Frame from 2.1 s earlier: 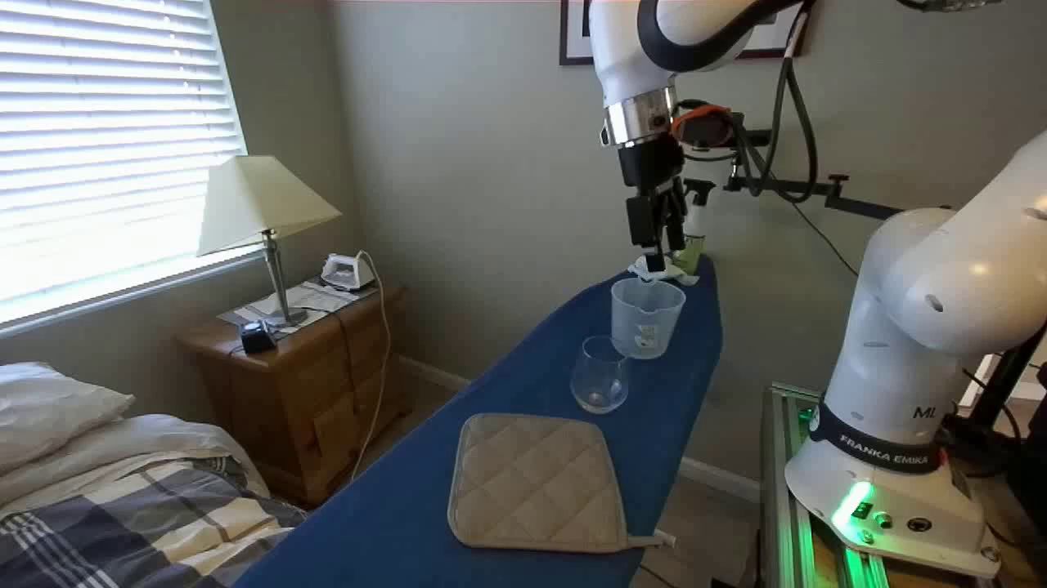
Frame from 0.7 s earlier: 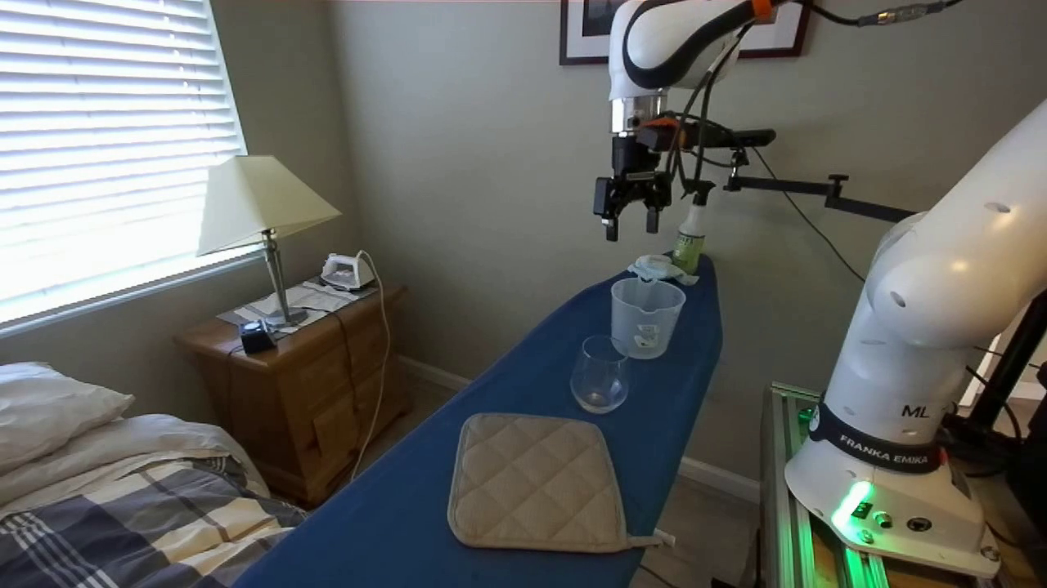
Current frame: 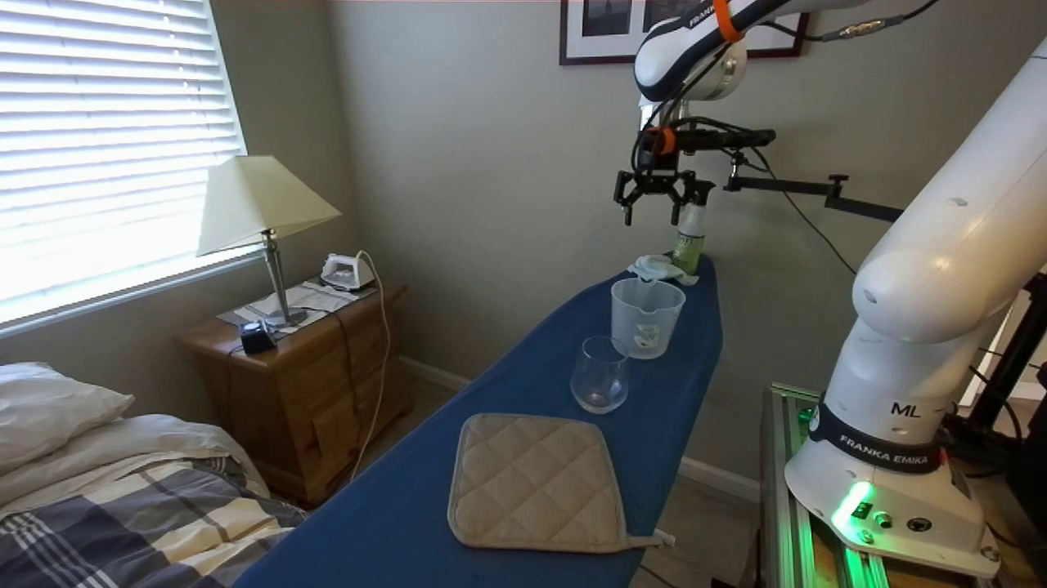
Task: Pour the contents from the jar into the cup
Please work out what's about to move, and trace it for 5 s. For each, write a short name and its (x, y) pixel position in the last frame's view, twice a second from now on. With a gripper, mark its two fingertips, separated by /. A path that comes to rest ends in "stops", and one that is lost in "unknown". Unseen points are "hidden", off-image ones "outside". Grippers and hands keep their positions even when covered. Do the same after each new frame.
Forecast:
gripper: (674, 224)/(631, 225) (682, 236)/(639, 239) (690, 254)/(647, 256) (681, 277)/(639, 275) (672, 284)/(629, 281) (666, 292)/(624, 288) (652, 298)/(631, 296) (648, 298)/(631, 296) (645, 298)/(633, 296) (644, 297)/(632, 296) (635, 295)/(623, 293)

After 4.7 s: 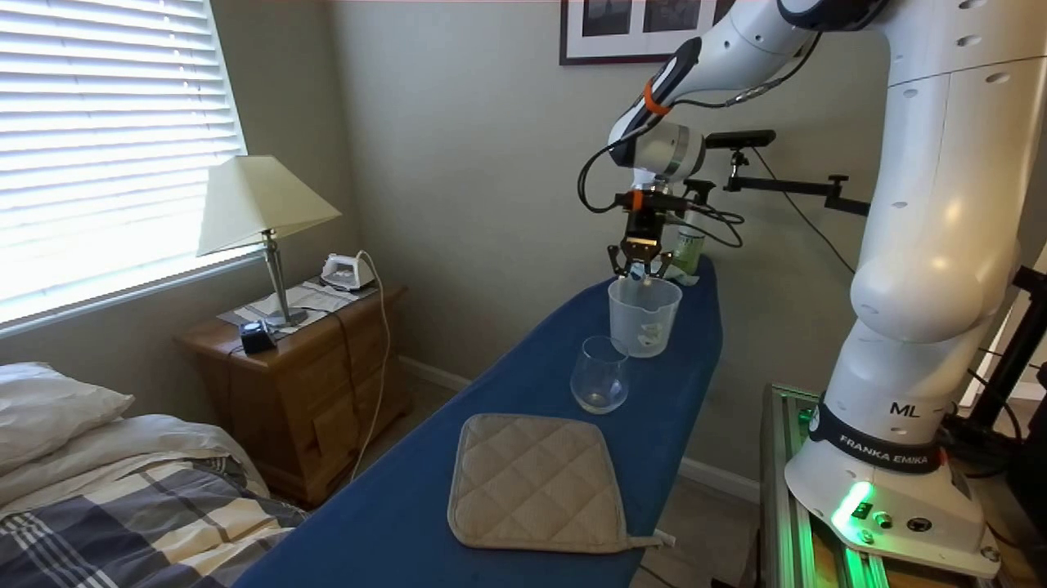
translucent plastic measuring jug: (643, 315) (632, 307) (621, 298) (619, 298) (618, 298) (616, 299) (610, 304) (610, 304) (594, 300) (584, 297) (580, 293)
gripper: (641, 297)/(629, 295) (633, 295)/(621, 292) (621, 283)/(609, 280) (609, 273)/(596, 271) (608, 272)/(595, 270) (606, 273)/(593, 271) (600, 276)/(587, 273) (599, 277)/(586, 274) (582, 272)/(569, 269) (569, 264)/(557, 261) (565, 255)/(552, 253)

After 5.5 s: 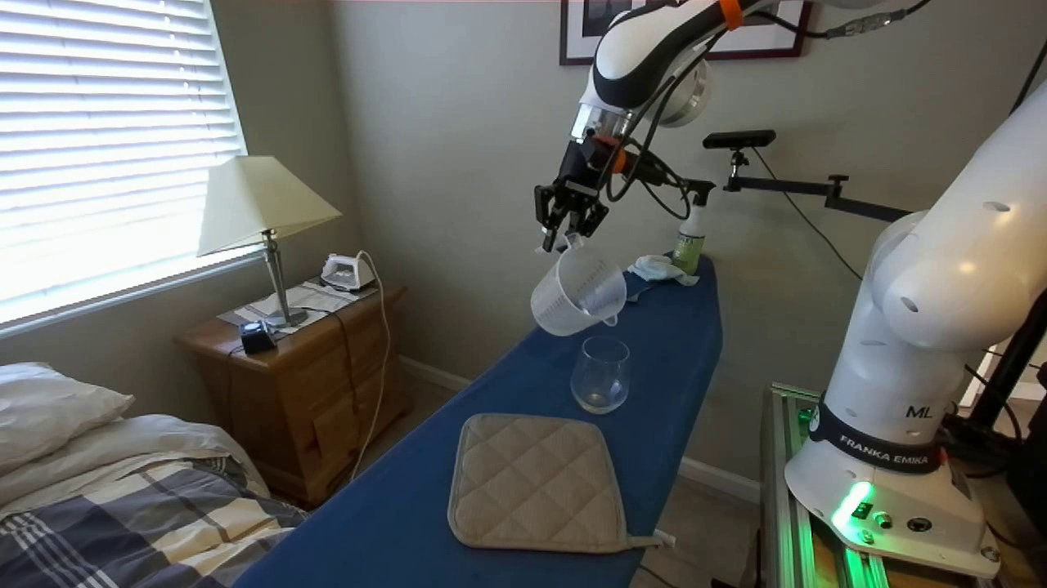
translucent plastic measuring jug: (578, 289) (576, 292) (573, 292) (569, 288) (565, 287) (561, 286) (557, 284) (558, 279) (559, 274) (556, 270) (552, 268)
gripper: (560, 253)/(548, 250) (558, 255)/(547, 253) (554, 254)/(543, 252) (551, 250)/(540, 248) (550, 248)/(539, 246) (544, 246)/(534, 244) (539, 243)/(529, 241) (542, 237)/(532, 236) (545, 231)/(536, 230) (542, 227)/(533, 225) (539, 225)/(530, 223)

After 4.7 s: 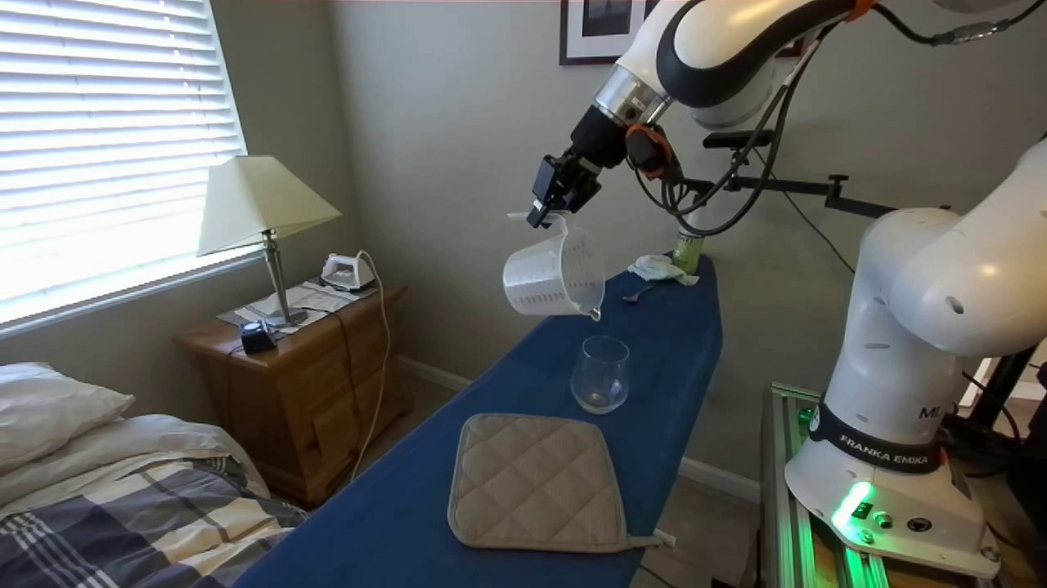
translucent plastic measuring jug: (555, 269) (550, 266) (547, 262) (545, 257) (544, 252) (543, 248) (543, 246) stops
gripper: (541, 226)/(532, 224) (537, 223)/(528, 221) (534, 219)/(525, 217) (533, 213)/(525, 211) (533, 206)/(525, 203) (533, 202)/(525, 199) (532, 200)/(524, 197) stops

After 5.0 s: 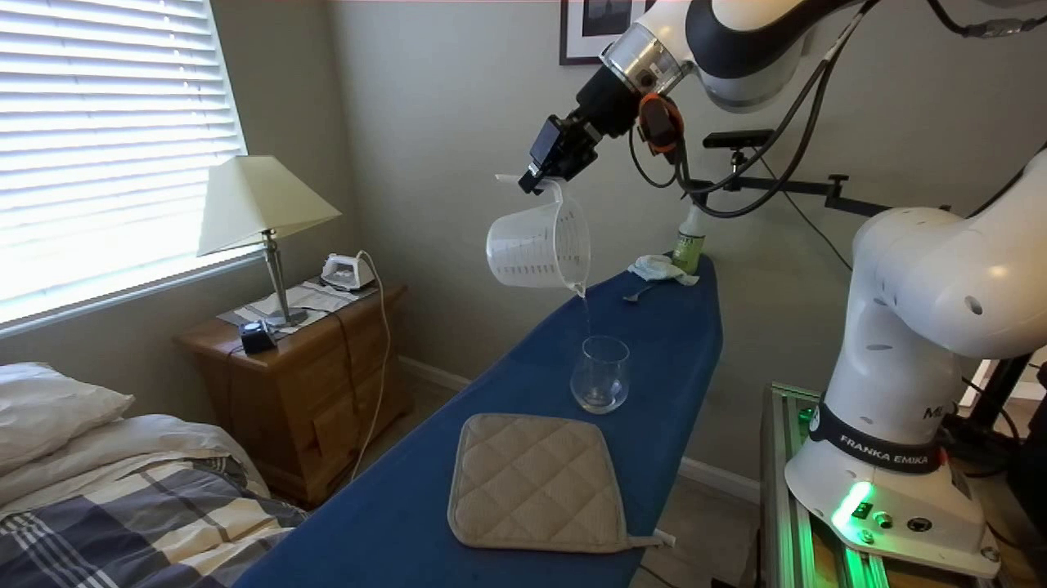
translucent plastic measuring jug: (540, 238) (540, 238) (540, 238) (539, 237) (538, 236) (539, 235) (543, 240) (550, 249) (556, 259) (566, 270) (572, 270)
gripper: (531, 192)/(523, 189) (531, 192)/(523, 189) (531, 192)/(523, 189) (531, 191)/(523, 188) (532, 188)/(524, 184) (531, 187)/(524, 183) (535, 191)/(527, 188) (539, 203)/(531, 200) (545, 214)/(536, 211) (554, 227)/(544, 224) (559, 229)/(548, 225)

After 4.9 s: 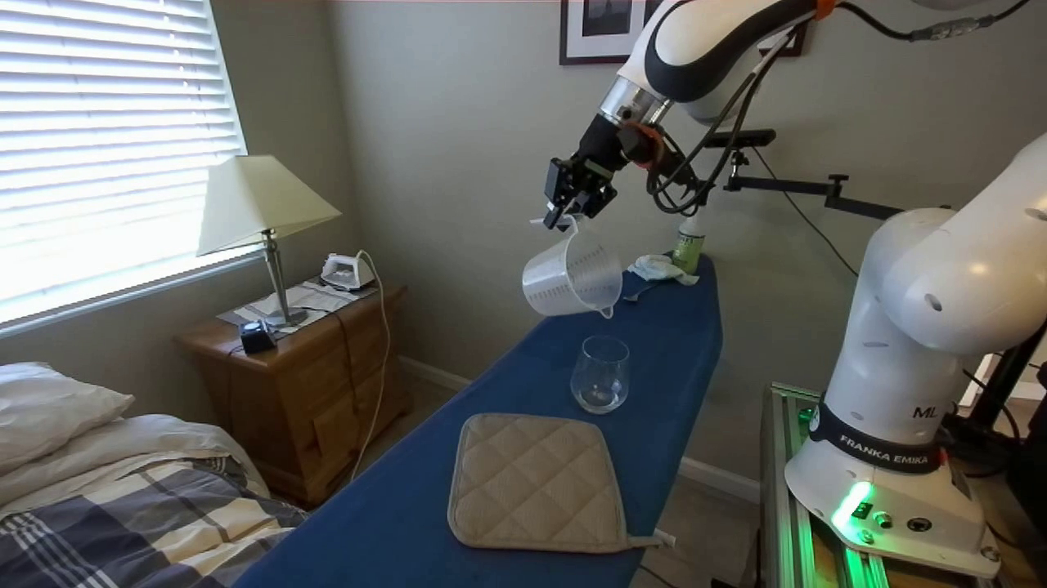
translucent plastic measuring jug: (571, 271) (577, 259) (593, 265) (610, 273) (623, 281) (623, 292) (624, 300) (626, 308) (627, 313) (634, 312) (636, 309)
gripper: (559, 230)/(548, 227) (565, 221)/(553, 217) (593, 227)/(581, 223) (616, 236)/(604, 232) (623, 258)/(611, 253) (628, 270)/(617, 266) (632, 278)/(620, 274) (634, 289)/(623, 285) (636, 294)/(624, 291) (646, 292)/(617, 283) (648, 274)/(608, 265)

